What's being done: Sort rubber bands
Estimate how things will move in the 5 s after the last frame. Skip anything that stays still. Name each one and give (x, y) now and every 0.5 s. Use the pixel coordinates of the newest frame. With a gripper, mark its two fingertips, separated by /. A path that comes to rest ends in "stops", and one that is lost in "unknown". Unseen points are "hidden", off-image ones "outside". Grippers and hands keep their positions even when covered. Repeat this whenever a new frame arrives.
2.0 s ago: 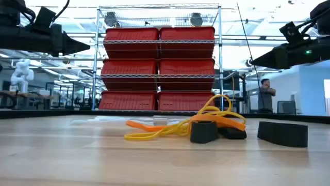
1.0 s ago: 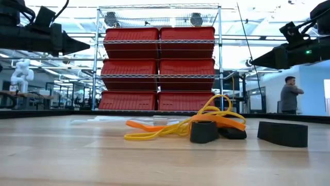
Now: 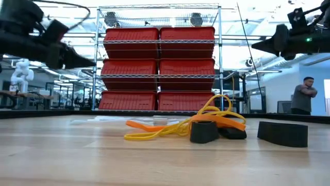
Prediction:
robot's left gripper: (97, 70)/(97, 70) (120, 83)/(120, 84) (148, 104)/(147, 106) (145, 117)/(143, 121) (144, 120)/(144, 121) (150, 99)/(150, 100) (150, 99)/(150, 99) (151, 94)/(151, 94) (150, 104)/(149, 106) (162, 119)/(160, 124) (163, 119)/(163, 120)
robot's right gripper: (252, 46)/(252, 46) (246, 56)/(246, 56) (244, 66)/(244, 67) (243, 64)/(244, 66) (243, 62)/(243, 63) (234, 60)/(235, 61) (201, 87)/(203, 87) (181, 110)/(185, 109) (182, 105)/(185, 104) (187, 104)/(190, 103) (191, 85)/(194, 85)

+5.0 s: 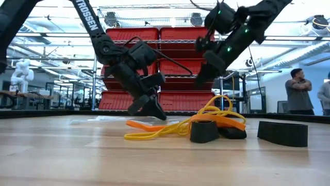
clear zip bag: (167, 120) (175, 105) (179, 103) (184, 95) (182, 82) (182, 71) (182, 66) (181, 66) (180, 76) (180, 81) (178, 82)
robot's left gripper: (163, 122)/(163, 122) (165, 95)/(165, 95) (169, 91)/(169, 91) (174, 81)/(174, 81) (160, 56)/(159, 55) (156, 50)/(155, 48) (159, 48)/(159, 46) (162, 42)/(162, 41) (162, 54)/(162, 53) (162, 54)/(162, 54) (162, 56)/(162, 56)
robot's right gripper: (192, 86)/(194, 86) (187, 86)/(190, 85) (182, 89)/(185, 87) (182, 88)/(182, 88) (184, 72)/(184, 72) (187, 53)/(187, 53) (187, 53)/(187, 53) (186, 52)/(186, 52) (184, 41)/(186, 43) (161, 46)/(164, 48) (160, 52)/(160, 52)

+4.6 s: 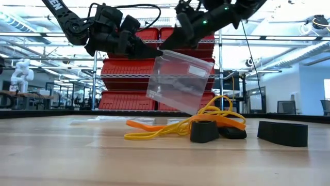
clear zip bag: (180, 81) (177, 83) (174, 84) (175, 85) (173, 86) (173, 86) (171, 86) (168, 88) stops
robot's left gripper: (162, 54)/(162, 54) (162, 56)/(162, 56) (161, 58)/(161, 58) (161, 58)/(161, 58) (160, 60)/(160, 60) (160, 61)/(160, 61) (160, 61)/(160, 61) (160, 62)/(160, 62) (160, 61)/(160, 61) (161, 61)/(161, 61) (160, 64)/(160, 64)
robot's right gripper: (159, 49)/(162, 51) (162, 53)/(162, 53) (183, 67)/(183, 67) (204, 76)/(204, 76) (186, 53)/(186, 53) (179, 62)/(179, 62) (178, 63)/(178, 63) (178, 69)/(178, 69) (178, 70)/(178, 70) (175, 67)/(175, 67) (177, 66)/(177, 66)

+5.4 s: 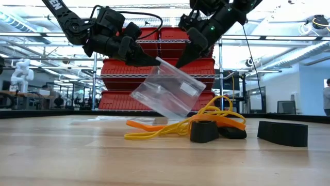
clear zip bag: (168, 89) (168, 90) (168, 90) (163, 91) (166, 91) (168, 91) (169, 90) (167, 90) (159, 92) (162, 88) (165, 85)
robot's left gripper: (160, 64)/(160, 64) (159, 65)/(159, 65) (159, 66)/(159, 66) (159, 66)/(159, 66) (159, 66)/(159, 66) (158, 68)/(158, 68) (158, 68)/(158, 68) (159, 67)/(159, 67) (160, 66)/(160, 66) (165, 57)/(165, 57) (166, 56)/(166, 56)
robot's right gripper: (176, 68)/(176, 68) (176, 67)/(176, 67) (177, 68)/(177, 68) (177, 73)/(177, 73) (173, 70)/(173, 70) (174, 76)/(174, 76) (170, 81)/(170, 81) (168, 80)/(168, 80) (167, 86)/(167, 86) (155, 76)/(157, 78) (166, 78)/(167, 79)

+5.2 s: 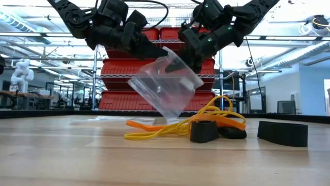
clear zip bag: (166, 84) (171, 82) (176, 81) (176, 85) (171, 89) (167, 92) (167, 92) (169, 91) (172, 89) (173, 88) (174, 87)
thin yellow rubber band: (193, 122) (193, 122) (193, 122) (193, 122) (193, 122) (193, 123) (195, 115) (195, 91) (189, 55) (189, 48) (189, 40)
robot's left gripper: (167, 54)/(167, 54) (169, 52)/(169, 52) (168, 55)/(168, 55) (165, 58)/(165, 58) (161, 66)/(161, 66) (159, 70)/(159, 70) (159, 70)/(159, 70) (159, 69)/(159, 69) (162, 63)/(162, 63) (163, 60)/(163, 60) (163, 60)/(163, 60)
robot's right gripper: (165, 70)/(166, 71) (160, 69)/(162, 73) (175, 55)/(176, 60) (203, 48)/(199, 59) (200, 88)/(197, 100) (202, 121)/(201, 125) (201, 120)/(201, 120) (190, 56)/(190, 56) (184, 17)/(184, 17) (185, 11)/(185, 11) (188, 6)/(188, 6)

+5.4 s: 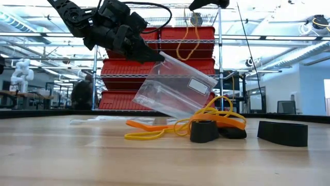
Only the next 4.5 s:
thin yellow rubber band: (189, 34) (192, 37) (193, 40) (188, 55) (189, 66) stops
robot's left gripper: (163, 60)/(163, 60) (164, 59)/(164, 59) (165, 56)/(165, 56) stops
robot's right gripper: (190, 9)/(190, 9) (191, 11)/(191, 11) (192, 15)/(192, 15) (186, 28)/(186, 28) (182, 52)/(182, 52) (181, 62)/(181, 62) (180, 51)/(182, 53) (214, 45)/(214, 49) (216, 69)/(217, 72) (210, 75)/(211, 76)

